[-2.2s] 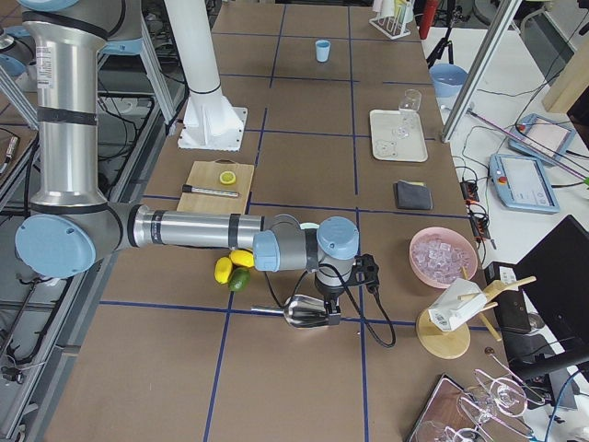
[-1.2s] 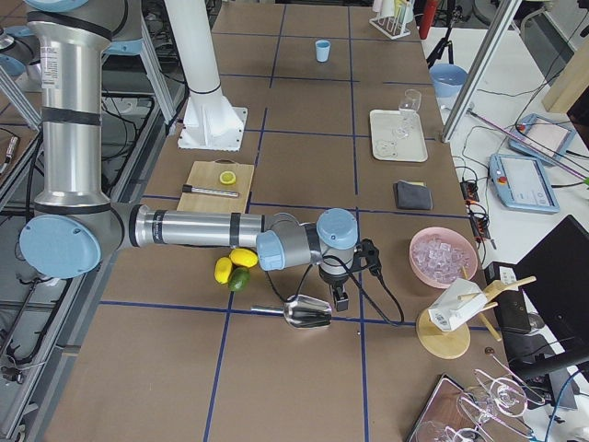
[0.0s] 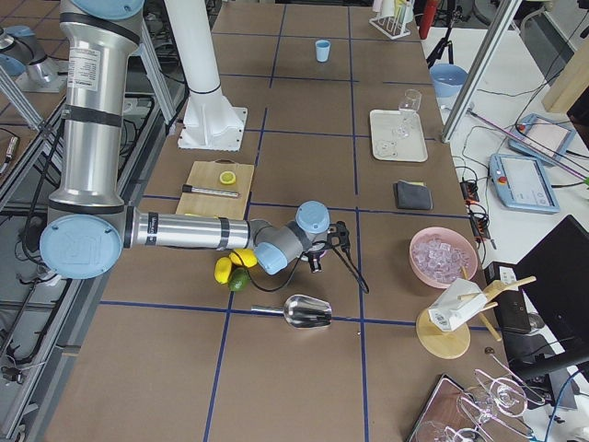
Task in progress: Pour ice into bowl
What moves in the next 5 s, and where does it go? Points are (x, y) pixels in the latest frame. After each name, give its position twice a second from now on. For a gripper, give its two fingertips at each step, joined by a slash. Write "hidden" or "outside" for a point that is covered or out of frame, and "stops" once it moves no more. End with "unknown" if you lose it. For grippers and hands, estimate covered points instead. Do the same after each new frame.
pale green bowl: (307, 239) (319, 198) (330, 157) (333, 123) (323, 103) (319, 96) (319, 98) hidden hidden (319, 98) (319, 98)
robot's left gripper: outside outside outside outside outside outside outside outside outside outside outside/(347, 3)
robot's right gripper: (311, 251)/(314, 268) (319, 249)/(319, 250) (338, 185)/(338, 185) (327, 127)/(327, 128) (317, 104)/(317, 105) (319, 105)/(318, 107) (333, 100)/(331, 114) (343, 131)/(348, 149) (325, 209)/(334, 234) (280, 268)/(285, 300) (276, 273)/(280, 306)

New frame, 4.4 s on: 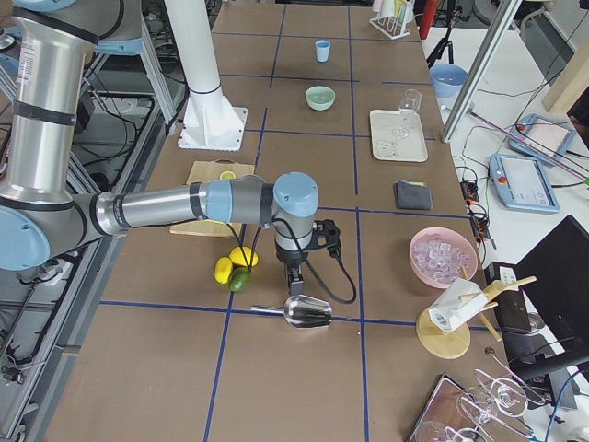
robot's left gripper: outside outside (348, 4)/(339, 12) (337, 10)/(329, 19) (334, 17)/(327, 25) (330, 22)/(324, 31) (325, 31)/(319, 39) (321, 34)/(316, 43) (317, 38)/(313, 47) (321, 35)/(318, 45) (323, 39)/(322, 47)
robot's right gripper: (286, 262)/(292, 293) (276, 273)/(280, 306) (276, 273)/(279, 306) (274, 273)/(277, 306) stops

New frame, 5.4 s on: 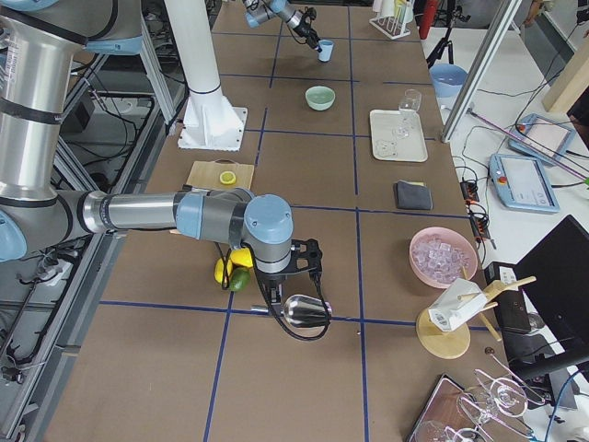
light blue cup: (325, 51) (326, 51) (327, 51) (328, 51) (328, 49) (328, 47) (330, 47) (337, 48) (333, 57) (330, 67) (329, 71)
robot's left gripper: (323, 41)/(323, 49) (325, 44)/(326, 52) (330, 48)/(330, 55) (331, 48)/(332, 55) (332, 48)/(332, 55) (333, 45)/(328, 52) (335, 46)/(329, 53) (344, 45)/(338, 56) (344, 55)/(338, 68) (340, 62)/(334, 75) (339, 63)/(332, 75)

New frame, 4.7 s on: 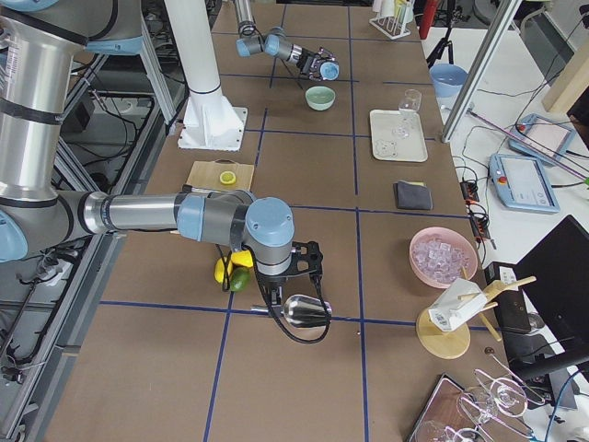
light blue cup: (329, 71) (329, 71) (328, 71) (325, 73) (322, 74) (319, 75) (316, 75) (313, 75) (317, 66) (322, 49) (324, 44)
robot's left gripper: (339, 62)/(333, 76) (339, 63)/(332, 74) (339, 64)/(333, 72) (335, 67)/(330, 73) (331, 70)/(327, 75) (331, 63)/(326, 72) (327, 66)/(319, 79) (321, 73)/(314, 81) (323, 65)/(320, 69) (329, 43)/(327, 49) (328, 41)/(327, 47)

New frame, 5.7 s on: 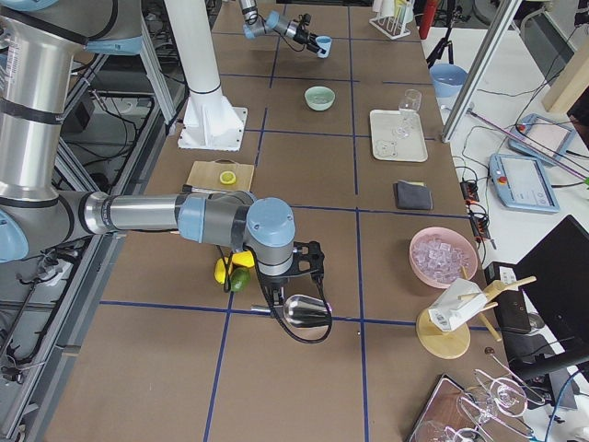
robot's left gripper: (328, 44)/(327, 50) (327, 43)/(326, 51) (330, 37)/(327, 46) (343, 19)/(338, 29) (351, 1)/(343, 14) outside/(337, 3) outside/(326, 3) outside outside stops
robot's right gripper: (275, 277)/(277, 311) (275, 277)/(277, 311) (275, 277)/(277, 311) (276, 277)/(278, 310) (282, 270)/(286, 304) (294, 248)/(301, 280) (316, 212)/(324, 241) (334, 159)/(338, 185) (328, 117)/(330, 138) (322, 98)/(322, 115) (324, 91)/(324, 106)

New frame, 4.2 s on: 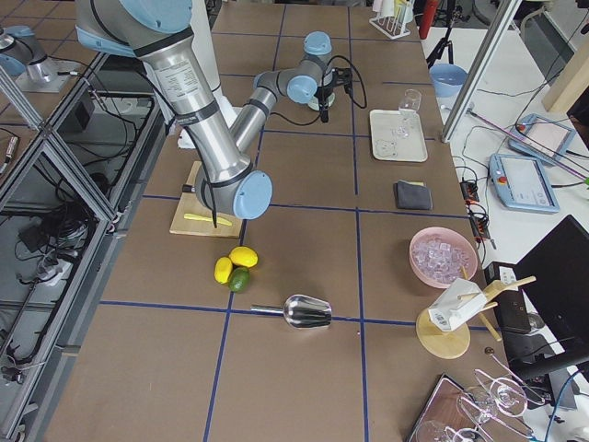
pale green bowl: (319, 98) (319, 98) (319, 98) (323, 95) (330, 91) (332, 114) (331, 155) hidden hidden hidden hidden
robot's right gripper: (324, 104)/(326, 123) (323, 92)/(323, 108) (322, 96)/(321, 109) (319, 105)/(319, 112) (323, 102)/(323, 103) (345, 107)/(345, 108) (344, 155)/(344, 156) (320, 224)/(320, 225) (311, 262)/(311, 263) (313, 258)/(314, 263) (316, 244)/(321, 268)

